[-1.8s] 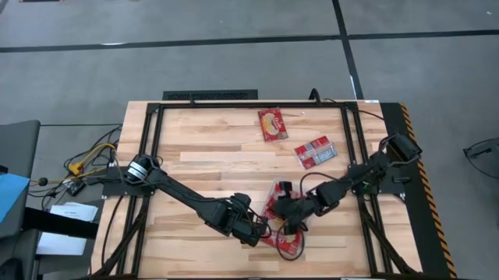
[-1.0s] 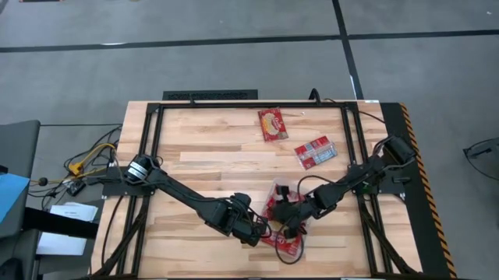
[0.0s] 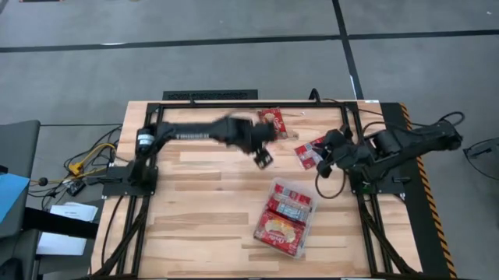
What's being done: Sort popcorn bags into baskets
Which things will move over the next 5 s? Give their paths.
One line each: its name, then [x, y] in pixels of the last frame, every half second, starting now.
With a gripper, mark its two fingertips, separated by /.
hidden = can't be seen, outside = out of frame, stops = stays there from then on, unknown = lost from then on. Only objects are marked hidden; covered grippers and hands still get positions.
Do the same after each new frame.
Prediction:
red and yellow popcorn bag: [272, 124] [272, 124] [272, 124] [271, 124] [271, 124] [266, 124] [266, 125] [266, 125] [266, 126] [265, 126] [261, 137]
robot's left gripper: [255, 143]/[263, 154] [253, 102]/[261, 108] [245, 96]/[252, 99] [245, 114]/[250, 117] [253, 125]/[258, 127] [251, 125]/[257, 126] [251, 124]/[256, 126] [252, 124]/[252, 124] [256, 124]/[256, 124] [243, 125]/[243, 125] [228, 111]/[228, 111]
robot's right gripper: [312, 150]/[315, 146] [306, 141]/[309, 139] [290, 127]/[292, 126] [278, 131]/[288, 128] [272, 137]/[281, 134] [270, 139]/[274, 138] [276, 132]/[276, 132] [284, 122]/[284, 122] [293, 110]/[293, 110] [270, 126]/[271, 126] [261, 147]/[261, 146]

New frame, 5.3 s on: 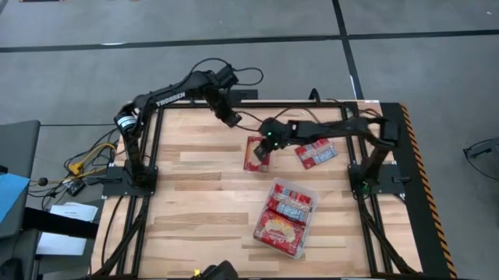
red and yellow popcorn bag: [257, 154] [257, 155] [254, 154] [256, 147] [261, 138] [272, 132] [277, 118] [276, 112] [271, 116] [268, 118] [258, 120]
robot's left gripper: [235, 122]/[235, 122] [242, 149]/[242, 149] [243, 150]/[243, 150] [240, 153]/[240, 153] [241, 148]/[241, 148] [237, 130]/[237, 130] [242, 120]/[245, 118] [247, 114]/[250, 101] [251, 117]/[254, 104] stops
robot's right gripper: [259, 146]/[260, 145] [262, 157]/[272, 152] [257, 160]/[267, 157] [255, 159]/[259, 157] [261, 150]/[261, 150] [282, 132]/[282, 132] [288, 115]/[288, 115] [292, 110]/[292, 110] [285, 115]/[285, 114] [281, 118]/[281, 118] [269, 123]/[269, 123]

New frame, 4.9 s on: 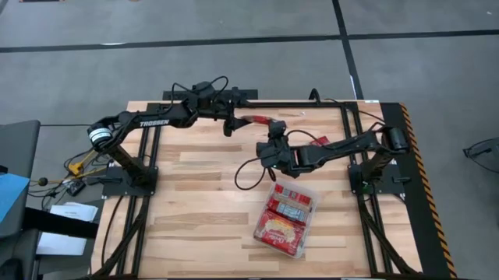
red and yellow popcorn bag: [259, 121] [257, 119] [259, 132] [261, 146] [268, 165] [282, 193] [287, 199] [288, 199] [289, 199] stops
robot's left gripper: [253, 119]/[256, 105] [252, 116]/[253, 111] [250, 106]/[250, 106] [245, 112]/[245, 111] [261, 159]/[262, 159] [271, 182]/[271, 183] [281, 189]/[281, 190] [279, 188]/[280, 188] [283, 187]/[283, 187] [286, 190]/[287, 190] [286, 193]/[289, 193]
robot's right gripper: [271, 122]/[271, 122] [267, 123]/[267, 123] [262, 129]/[266, 123] [274, 160]/[282, 152] [316, 167]/[317, 157] [328, 174]/[329, 164] [326, 181]/[327, 171] stops

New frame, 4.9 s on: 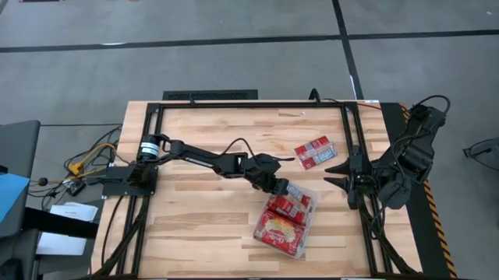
robot's left gripper: [287, 193]/[288, 193] [281, 196]/[288, 199] [274, 194]/[283, 197] [263, 185]/[272, 190] [225, 123]/[234, 131] [198, 109]/[209, 120] [194, 106]/[207, 119] [211, 138]/[218, 151] [213, 186]/[216, 203] [208, 214]/[209, 236] [209, 242]/[206, 263]
robot's right gripper: [324, 179]/[326, 170] [324, 179]/[325, 170] [322, 180]/[324, 170] [307, 186]/[310, 178] [269, 199]/[270, 199] [269, 204]/[270, 203] [275, 204]/[276, 203] [265, 196]/[266, 195] [263, 184]/[264, 183] [283, 193]/[285, 193] [296, 195]/[297, 195]

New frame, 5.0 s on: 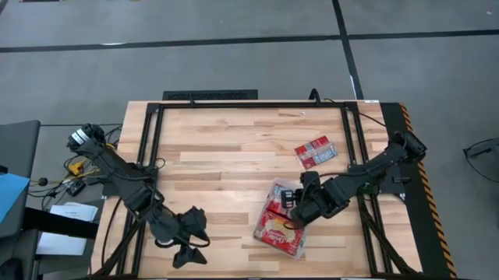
red and blue popcorn bag: [316, 152] [316, 152] [316, 152] [316, 152] [314, 154] [312, 156] [310, 158] [284, 160] [242, 161] [238, 160] [236, 159]
robot's left gripper: [209, 242]/[206, 263] [190, 222]/[179, 244] [178, 190]/[168, 210] [199, 154]/[203, 170] [215, 139]/[222, 151] [213, 137]/[219, 147] [213, 134]/[218, 144] [209, 126]/[215, 137] [190, 120]/[199, 133] [191, 124]/[201, 137] [194, 132]/[204, 144]
robot's right gripper: [296, 195]/[297, 195] [288, 183]/[288, 183] [286, 168]/[288, 168] [316, 139]/[317, 139] [319, 157]/[320, 157] [292, 156]/[293, 156] [300, 147]/[301, 147] [287, 160]/[288, 159] [233, 161]/[234, 161] [232, 163]/[233, 162] [241, 178]/[242, 177]

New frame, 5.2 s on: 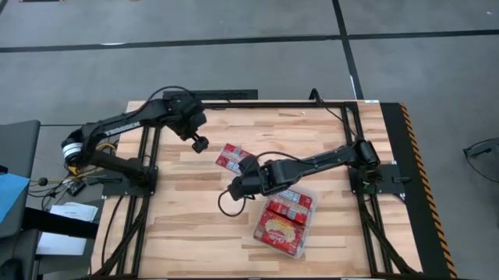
red and blue popcorn bag: [236, 159] [236, 159] [236, 159] [236, 159] [235, 159] [235, 159] [234, 160] [232, 160] [230, 162] [242, 172] [267, 189]
robot's left gripper: [196, 134]/[207, 146] [213, 134]/[220, 139] [209, 147]/[216, 148] [213, 146]/[221, 147] [213, 145]/[220, 145] [216, 148]/[225, 148] [222, 154]/[230, 154] [225, 158]/[226, 158] [224, 150]/[224, 150] [226, 167]/[226, 167] [255, 180]/[255, 180]
robot's right gripper: [243, 178]/[244, 178] [243, 178]/[244, 178] [251, 174]/[252, 174] [255, 170]/[255, 169] [250, 171]/[250, 171] [252, 172]/[253, 172] [252, 173]/[252, 172] [250, 172]/[250, 172] [271, 167]/[272, 166] [304, 174]/[305, 174] [311, 182]/[313, 181]

